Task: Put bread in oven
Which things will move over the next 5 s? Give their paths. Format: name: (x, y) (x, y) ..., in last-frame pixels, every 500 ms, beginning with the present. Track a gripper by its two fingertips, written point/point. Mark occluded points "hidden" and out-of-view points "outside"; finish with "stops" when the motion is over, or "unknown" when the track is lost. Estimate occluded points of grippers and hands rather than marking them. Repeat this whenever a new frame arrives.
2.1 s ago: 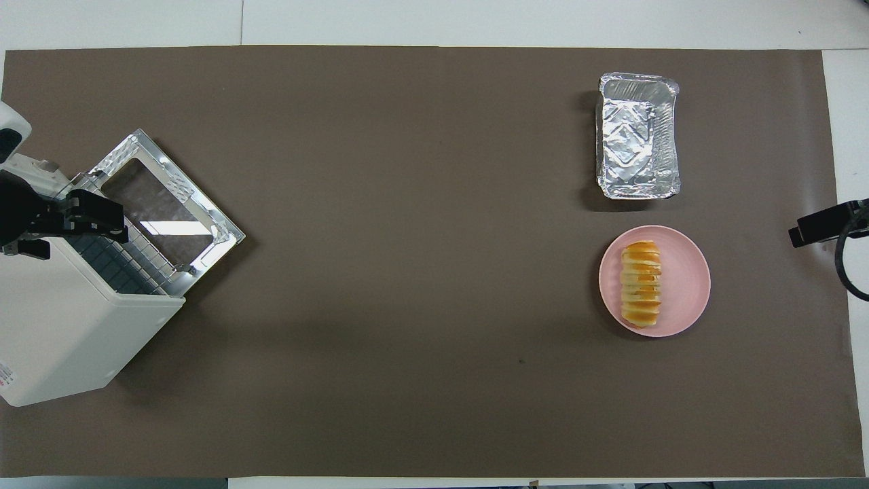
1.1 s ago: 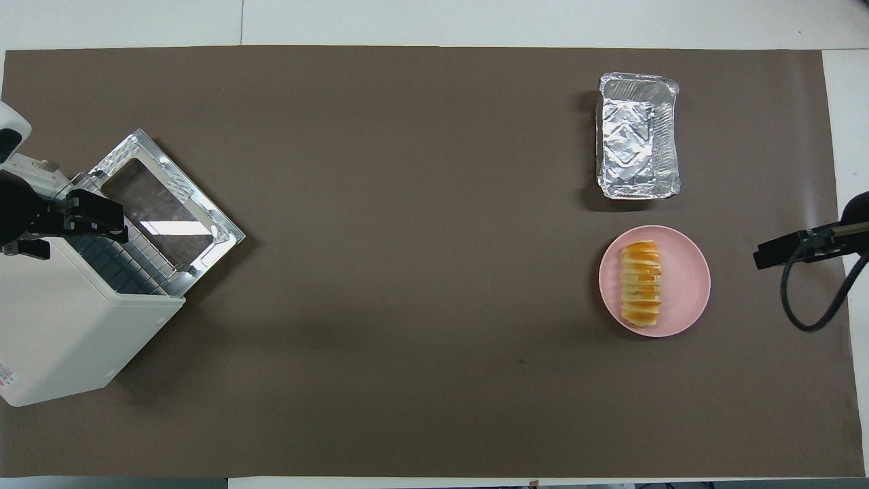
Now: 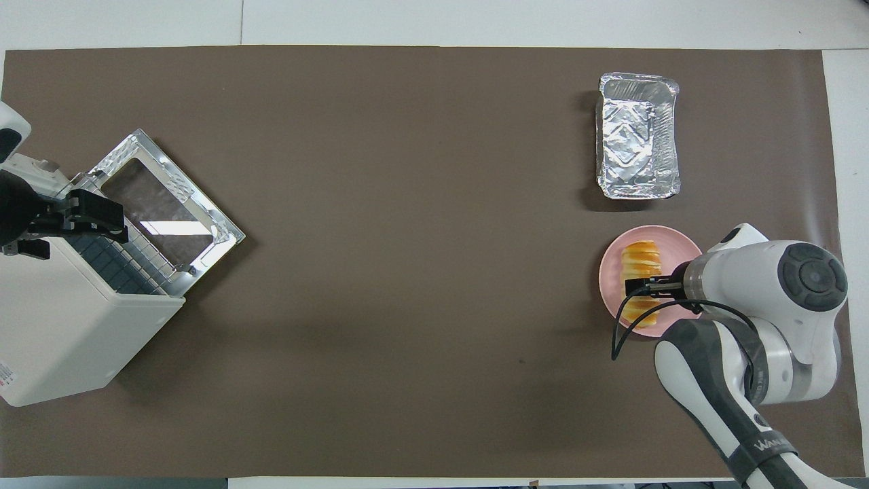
ridged golden bread roll: (641, 284) (641, 284) (640, 284) (639, 283) (656, 238) (664, 175) (647, 142) (631, 139) (624, 146) stops
robot's right gripper: (684, 289)/(634, 289) (664, 282)/(616, 281) (660, 281)/(615, 280) (644, 279)/(632, 279) (663, 251)/(657, 251) (674, 169)/(668, 169) (646, 133)/(641, 133) (632, 139)/(627, 140) (653, 143)/(624, 144) (700, 131)/(651, 135) (705, 137)/(658, 143)

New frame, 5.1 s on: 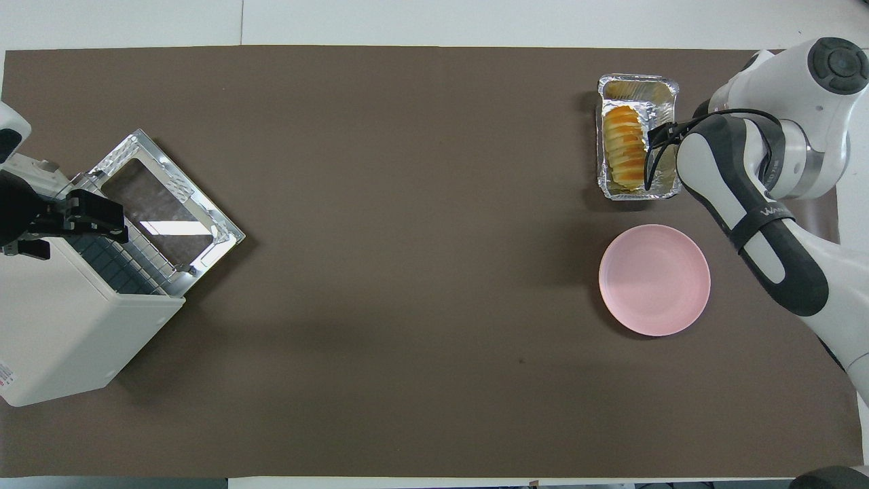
ridged golden bread roll: (625, 147) (626, 148) (627, 154) (593, 157) (459, 200) (399, 241) (396, 254) stops
aluminium foil tray: (639, 137) (639, 139) (638, 143) (599, 142) (459, 185) (398, 231) (395, 247) stops
robot's left gripper: (119, 234)/(45, 250) (119, 234)/(45, 250) (119, 234)/(45, 250) (119, 234)/(45, 250) (119, 234)/(45, 250) (119, 234)/(45, 250) (119, 234)/(45, 250) (121, 234)/(46, 250) (182, 219)/(109, 228) (359, 224)/(294, 227) (410, 221)/(354, 222)
robot's right gripper: (703, 138)/(656, 144) (677, 149)/(664, 150) (672, 150)/(671, 150) (642, 145)/(641, 145) (511, 188)/(510, 188) (439, 237)/(438, 237) (432, 257)/(431, 256) (430, 253)/(430, 253) (440, 256)/(414, 254) (491, 234)/(438, 227) (585, 192)/(529, 192)

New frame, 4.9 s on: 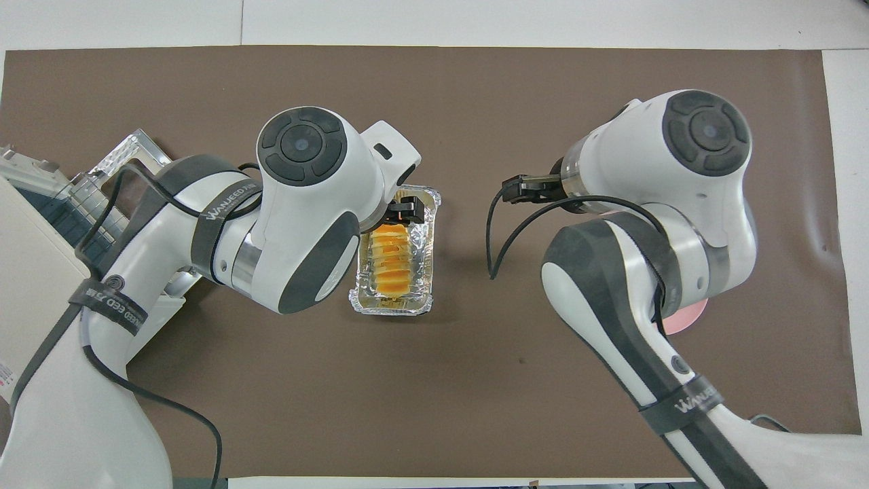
ridged golden bread roll: (391, 255) (391, 255) (391, 255) (394, 258) hidden (179, 193) (124, 208) (108, 237) (98, 249) stops
aluminium foil tray: (395, 249) (395, 249) (395, 249) (386, 242) (312, 211) (173, 191) (117, 206) (103, 230) (94, 236) stops
robot's left gripper: (402, 219)/(346, 220) (460, 256)/(410, 255) (445, 260)/(423, 260) (433, 255)/(432, 255) (354, 198)/(353, 198) (203, 159)/(202, 160) (142, 179)/(141, 179) (128, 207)/(128, 208) (119, 221)/(118, 222) (119, 229)/(117, 230) (134, 214)/(104, 232)
robot's right gripper: (567, 198)/(511, 197) (688, 181)/(628, 187) (793, 221)/(728, 231) (839, 249)/(766, 262) (855, 229)/(779, 243) (851, 223)/(775, 237) (847, 225)/(772, 238) (845, 230)/(771, 243) stops

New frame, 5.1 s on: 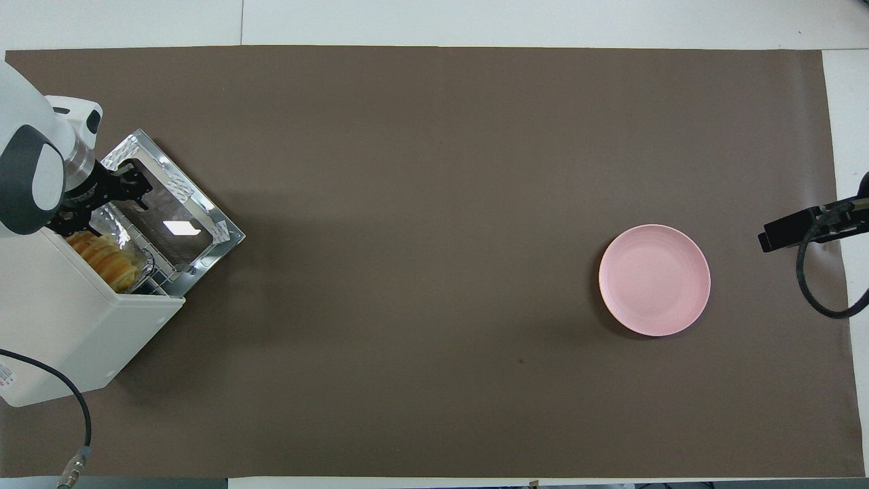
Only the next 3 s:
robot's left gripper: (139, 205)/(97, 229) (132, 176)/(74, 204) (87, 208)/(15, 223) (70, 244)/outside (82, 245)/(6, 249) (84, 236)/(9, 239) (100, 226)/(25, 226)

